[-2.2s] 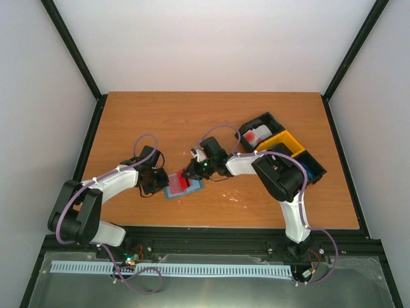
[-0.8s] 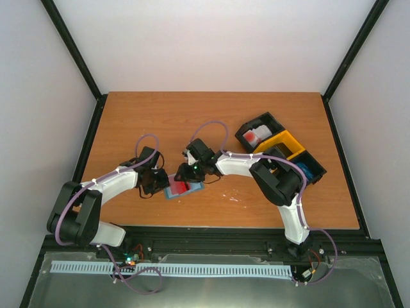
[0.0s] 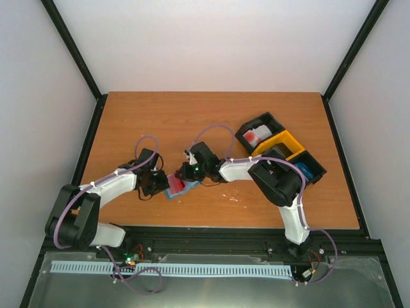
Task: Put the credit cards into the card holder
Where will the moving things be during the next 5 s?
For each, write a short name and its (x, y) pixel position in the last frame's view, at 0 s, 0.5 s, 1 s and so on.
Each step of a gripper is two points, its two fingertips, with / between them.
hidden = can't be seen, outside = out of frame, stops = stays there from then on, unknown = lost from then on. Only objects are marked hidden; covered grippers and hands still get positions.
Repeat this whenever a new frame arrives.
robot's left gripper: (163, 189)/(169, 186) (163, 189)/(169, 186) (163, 189)/(169, 186) (163, 189)/(169, 186) (164, 189)/(169, 186) (164, 189)/(170, 187) (155, 186)/(169, 179) (156, 195)/(172, 185) (159, 194)/(173, 184) (162, 193)/(174, 184) (167, 191)/(176, 182)
robot's right gripper: (176, 176)/(176, 176) (175, 176)/(181, 177) (178, 176)/(186, 176) (171, 180)/(181, 180) (176, 181)/(186, 180) (173, 183)/(182, 182) (183, 165)/(195, 162) (191, 176)/(202, 170) (199, 173)/(202, 171) (187, 172)/(187, 172) (184, 175)/(185, 175)

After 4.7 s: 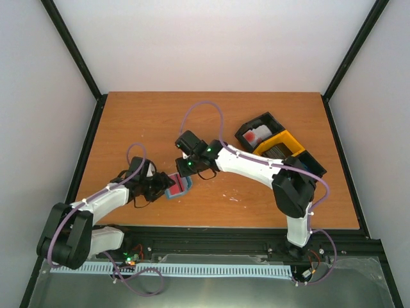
blue card holder: (179, 185) (184, 184) (187, 183) (188, 183) (185, 183) (181, 186) (180, 186) (180, 186) (179, 187) (177, 189) (176, 189)
red credit card: (176, 184) (183, 184) (184, 184) (184, 185) (183, 184) (179, 187) hidden hidden hidden hidden hidden
robot's left gripper: (163, 192)/(174, 183) (171, 187)/(179, 180) (181, 180)/(187, 175) (186, 174)/(190, 170) (165, 182)/(178, 172) (162, 190)/(173, 177) (153, 188)/(162, 175) (153, 181)/(162, 169) (154, 180)/(166, 168) (156, 186)/(169, 173) (161, 191)/(168, 184)
robot's right gripper: (181, 170)/(181, 170) (183, 177)/(183, 177) (183, 176)/(184, 176) (194, 171)/(195, 171) (192, 168)/(192, 168) (174, 179)/(175, 179) (171, 185)/(171, 185) (165, 183)/(171, 183) (186, 173)/(192, 173) (180, 190)/(189, 187) (176, 192)/(185, 189)

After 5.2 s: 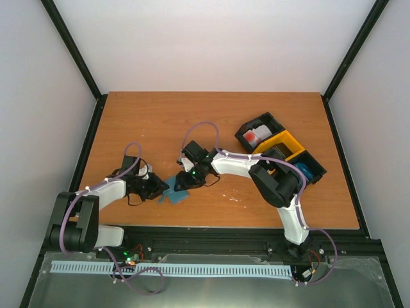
blue card holder: (176, 189) (175, 188) (182, 179) (205, 161) (210, 172) (205, 178) (202, 180) stops
robot's left gripper: (165, 191)/(168, 187) (167, 190)/(168, 188) (162, 189)/(168, 182) (155, 172)/(166, 163) (143, 158)/(156, 148) (137, 144)/(153, 133) (169, 181)/(182, 173) (180, 188)/(190, 179) (183, 187)/(193, 179) (189, 184)/(196, 178) (190, 183)/(195, 179)
robot's right gripper: (175, 191)/(184, 189) (174, 188)/(182, 189) (179, 185)/(180, 185) (212, 156)/(214, 156) (217, 170)/(218, 169) (190, 183)/(201, 177) (215, 167)/(226, 165) (210, 173)/(215, 172) (210, 173)/(210, 173) (206, 176)/(206, 176) (201, 180)/(205, 179)

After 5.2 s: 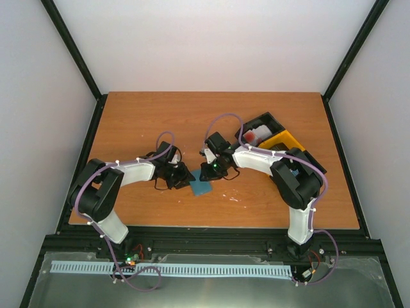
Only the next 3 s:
robot's left gripper: (190, 183)/(195, 180) (190, 184)/(195, 180) (190, 184)/(195, 180) (190, 184)/(195, 180) (190, 184)/(195, 180) (171, 158)/(187, 152) (124, 145)/(146, 141)
robot's right gripper: (200, 180)/(204, 179) (200, 179)/(203, 179) (200, 179)/(202, 178) (200, 179)/(201, 179) (201, 179)/(201, 179) (222, 147)/(233, 146) (273, 154)/(301, 157)

